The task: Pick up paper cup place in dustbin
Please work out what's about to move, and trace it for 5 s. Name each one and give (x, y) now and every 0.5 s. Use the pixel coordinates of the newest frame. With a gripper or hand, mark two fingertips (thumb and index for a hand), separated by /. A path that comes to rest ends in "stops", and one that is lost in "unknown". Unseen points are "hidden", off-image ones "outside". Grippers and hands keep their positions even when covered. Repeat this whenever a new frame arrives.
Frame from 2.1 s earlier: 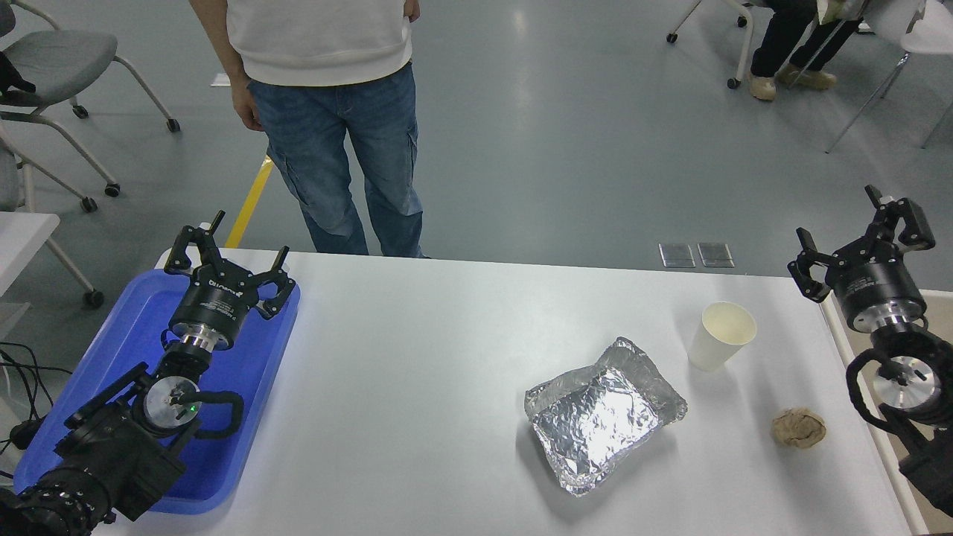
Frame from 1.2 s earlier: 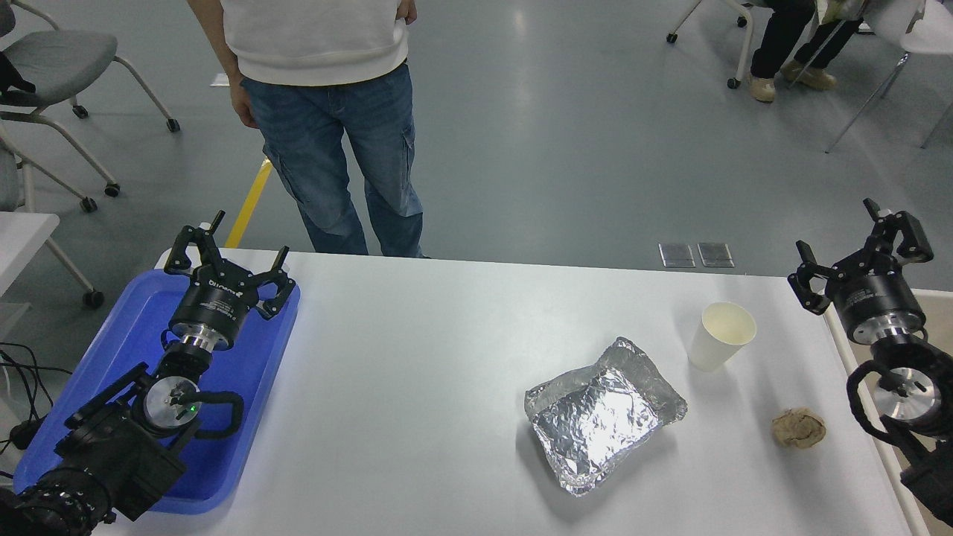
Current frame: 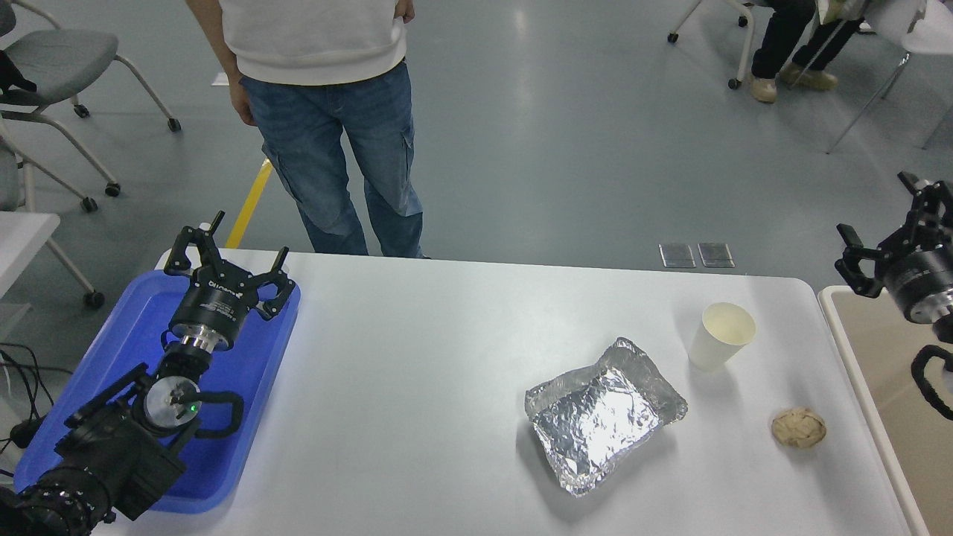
left hand: (250, 112)/(253, 127) (253, 115)/(258, 130) (253, 113)/(256, 128) (254, 112)/(257, 126) (257, 112)/(260, 127) (257, 111)/(260, 126) (255, 111)/(259, 126) (253, 112)/(258, 127) (251, 112)/(255, 127) (258, 107)/(262, 123) (254, 88)/(257, 104)
robot's right gripper: (910, 170)/(856, 222) outside outside (915, 99)/outside (849, 114)/(933, 120) (838, 152)/(925, 151) (818, 193)/(900, 195) (795, 264)/(868, 271) (766, 286)/(830, 301) (751, 300)/(810, 319) (724, 309)/(778, 328)

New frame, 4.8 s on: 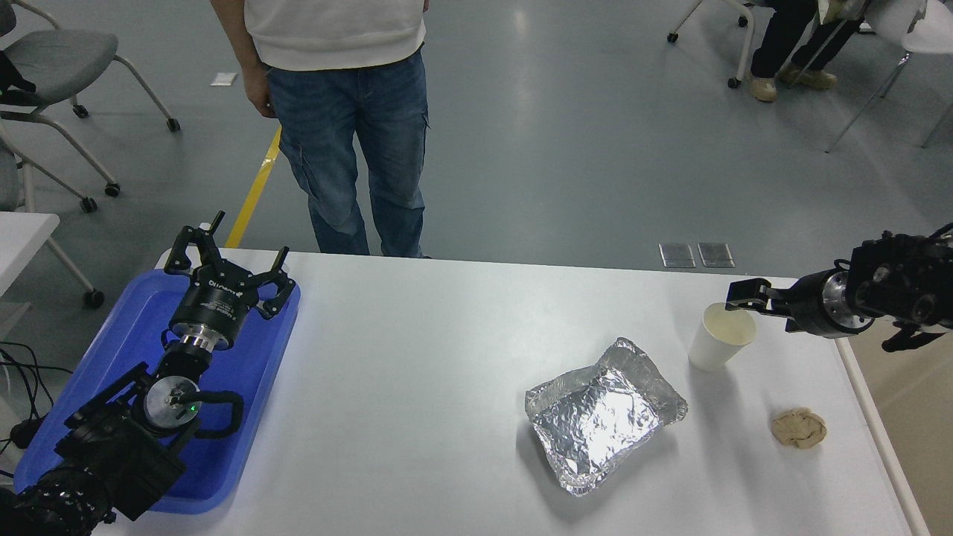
white paper cup: (722, 335) (722, 335) (718, 335) (713, 325) (754, 276) (832, 184) (885, 146) hidden hidden hidden (947, 405)
left hand: (268, 101)/(272, 118) (236, 70)/(236, 85) outside outside outside outside outside outside outside outside outside
right hand: (423, 3)/(426, 10) (392, 38)/(396, 52) (285, 39)/(314, 64) (162, 56)/(166, 70) (58, 15)/(48, 34) outside (98, 71)/(79, 92) (59, 76)/(50, 95) (56, 73)/(50, 91) (51, 81)/(45, 99) (52, 82)/(45, 100)
robot's right gripper: (732, 306)/(787, 326) (725, 320)/(765, 334) (744, 337)/(744, 337) (740, 329)/(740, 329) (793, 261)/(793, 261) (893, 164)/(893, 164) (939, 136)/(939, 136) outside outside outside outside

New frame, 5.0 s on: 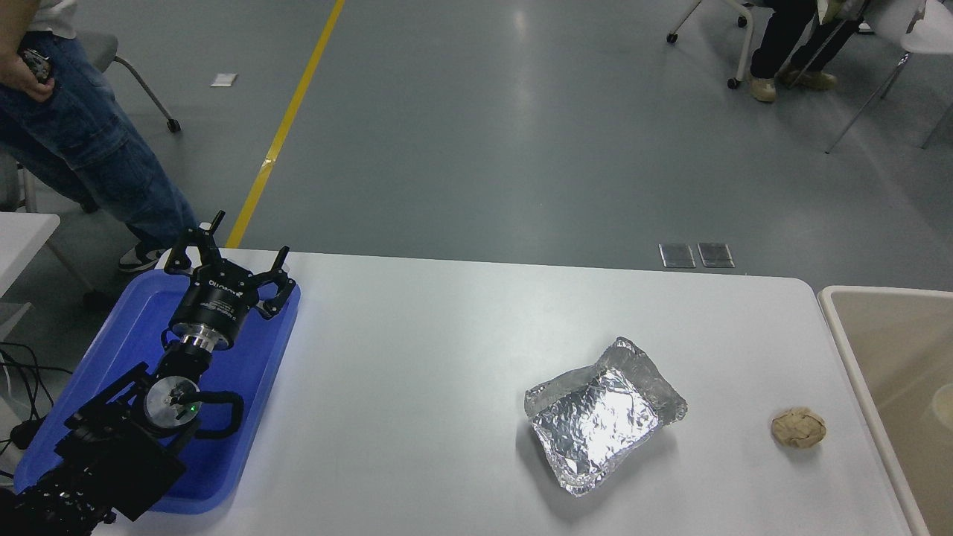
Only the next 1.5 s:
robot's right gripper: outside outside (870, 143)/(936, 166) (805, 99)/(872, 121)

